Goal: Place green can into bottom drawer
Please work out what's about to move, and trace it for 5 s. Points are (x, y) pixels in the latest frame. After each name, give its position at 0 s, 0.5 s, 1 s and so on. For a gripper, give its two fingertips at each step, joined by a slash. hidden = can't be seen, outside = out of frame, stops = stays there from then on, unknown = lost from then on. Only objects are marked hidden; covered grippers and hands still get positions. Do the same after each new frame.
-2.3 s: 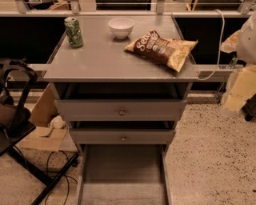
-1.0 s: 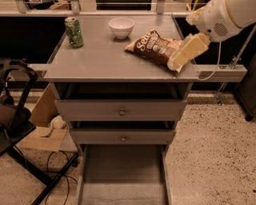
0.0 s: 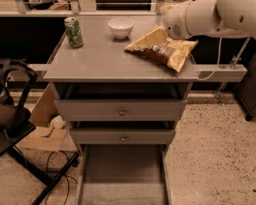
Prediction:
robot gripper: (134, 47)/(161, 10) (129, 45)/(156, 9) (119, 43)/(143, 12) (96, 34)/(120, 6) (73, 27)/(97, 4) (65, 26)/(89, 6) (62, 28)/(84, 9) (59, 32)/(80, 14) (59, 31)/(78, 15) (61, 29)/(76, 17) (63, 28)/(75, 19)

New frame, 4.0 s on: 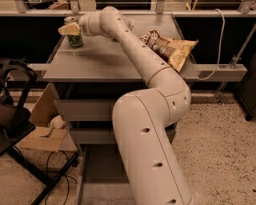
green can: (74, 32) (74, 32) (74, 31) (76, 29) (79, 22) (89, 9) (102, 5) (114, 27) (134, 69) (148, 84) (152, 96)
robot gripper: (59, 31)/(78, 15) (61, 29)/(76, 17) (63, 28)/(75, 19) (66, 24)/(75, 18) (70, 17)/(79, 11) (80, 6)/(90, 3) (92, 2)/(103, 0) (103, 22)/(115, 13) (124, 68)/(136, 53) (139, 83)/(152, 69) (144, 96)/(155, 82)

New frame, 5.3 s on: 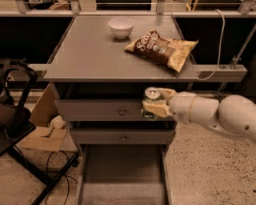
green can: (151, 104) (155, 126) (156, 136) (155, 140) (148, 149) (141, 158) (138, 164) (135, 169) (134, 174) stops
robot gripper: (143, 104)/(154, 90) (148, 128)/(157, 113) (150, 140)/(158, 123) (149, 143)/(156, 128) (142, 152)/(149, 137) (136, 162)/(142, 148) (133, 167)/(139, 154) (130, 172)/(137, 159) (129, 176)/(136, 164) stops

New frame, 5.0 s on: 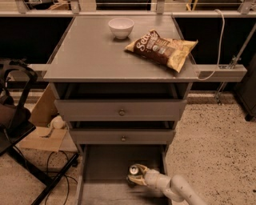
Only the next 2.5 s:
green can: (133, 175) (126, 180) (120, 185) (115, 188) stops
robot gripper: (128, 177)/(135, 165) (131, 180)/(138, 162) (133, 184)/(141, 159) (137, 186)/(146, 155) (148, 188)/(154, 151) (155, 200)/(159, 158)

